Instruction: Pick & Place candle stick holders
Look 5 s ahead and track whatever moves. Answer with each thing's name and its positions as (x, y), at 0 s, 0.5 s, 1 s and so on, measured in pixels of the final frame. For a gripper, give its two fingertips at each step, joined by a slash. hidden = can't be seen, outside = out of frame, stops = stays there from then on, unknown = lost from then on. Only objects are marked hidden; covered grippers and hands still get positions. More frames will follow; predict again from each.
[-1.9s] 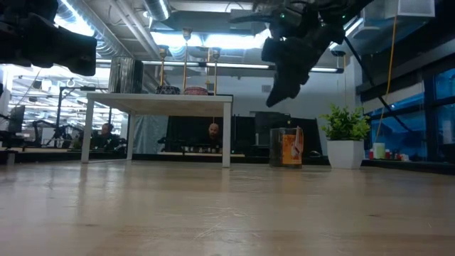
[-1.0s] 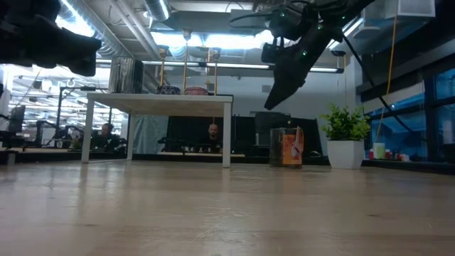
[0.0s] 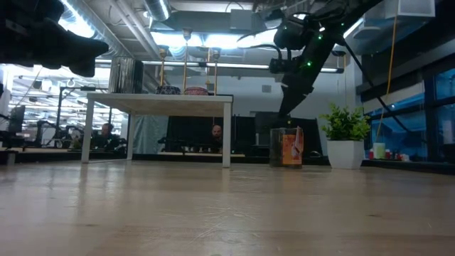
ribbed glass candle holder with orange tag: (286, 148) (286, 148) (286, 148) (283, 148) (281, 148) (279, 148) (277, 148) (278, 120) (254, 89) (228, 67) (220, 75)
robot's right gripper: (278, 118)/(283, 115) (275, 117)/(280, 116) (274, 127)/(279, 128) (280, 125)/(284, 133) (278, 125)/(281, 133) (273, 138)/(275, 143) (272, 149)/(273, 151) (278, 123)/(276, 129) (260, 61)/(252, 78) (223, 60)/(219, 72) (218, 75)/(217, 81)

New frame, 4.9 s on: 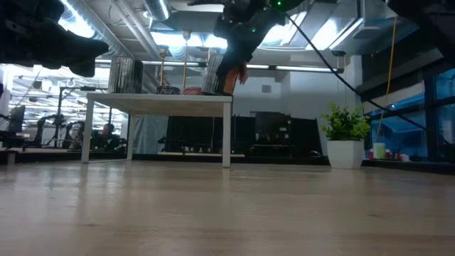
ribbed glass candle holder with orange tag: (221, 75) (216, 75) (214, 77) stops
robot's left gripper: (107, 49)/(106, 49) (107, 49)/(106, 48) (107, 49)/(106, 49) (107, 49)/(106, 49) (107, 49)/(106, 49) (107, 49)/(106, 49) (107, 49)/(106, 48) (107, 49)/(106, 49) (106, 11)/(106, 10) (118, 19)/(117, 18) (153, 34)/(154, 34)
robot's right gripper: (218, 74)/(217, 81) (212, 75)/(211, 79) (210, 77)/(209, 81) (208, 66)/(209, 73) (228, 44)/(227, 55) (252, 59)/(248, 67) (270, 78)/(269, 78) (246, 89)/(246, 89) (232, 81)/(232, 81) stops

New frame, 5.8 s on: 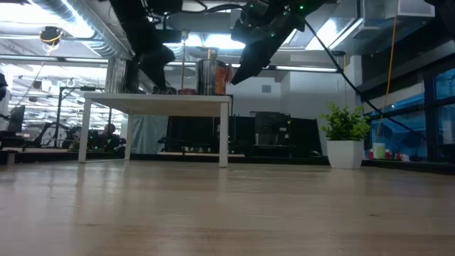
ribbed smoky glass candle holder: (123, 76) (122, 77) (122, 77) (122, 77) (122, 77) (122, 77) (124, 77) (131, 77) (137, 78) stops
robot's left gripper: (164, 90)/(164, 90) (161, 92)/(161, 92) (169, 50)/(169, 50) (107, 41)/(107, 41) (97, 48)/(97, 48) (95, 64)/(96, 64) (104, 77)/(104, 77) (115, 78)/(115, 78) (121, 75)/(121, 75) (126, 70)/(126, 70) (116, 75)/(116, 75)
robot's right gripper: (233, 83)/(233, 83) (232, 82)/(232, 82) (233, 83)/(233, 83) (234, 83)/(234, 83) (234, 83)/(234, 83) (234, 83)/(234, 83) (234, 83)/(234, 83) (234, 83)/(234, 83) (226, 76)/(226, 76) (216, 66)/(216, 66) (231, 87)/(231, 87)

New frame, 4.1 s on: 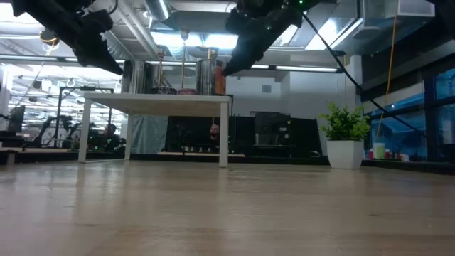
ribbed smoky glass candle holder: (137, 78) (137, 78) (141, 78) (148, 78) stops
dark patterned candle tin: (165, 91) (165, 91) (168, 91) (174, 92) stops
robot's left gripper: (122, 74)/(122, 74) (126, 68)/(126, 68) (118, 82)/(118, 82) (133, 84)/(133, 84) (136, 60)/(136, 60) (120, 16)/(120, 16) (114, 49)/(114, 49) (122, 51)/(122, 51) (126, 68)/(126, 68) stops
robot's right gripper: (224, 74)/(224, 74) (223, 73)/(223, 73) (229, 88)/(229, 88) (221, 84)/(221, 84) (236, 90)/(236, 90) (243, 93)/(243, 93) (264, 93)/(264, 94) (284, 65)/(284, 66) (309, 57)/(309, 58) (329, 78)/(329, 78) (350, 95)/(349, 95)

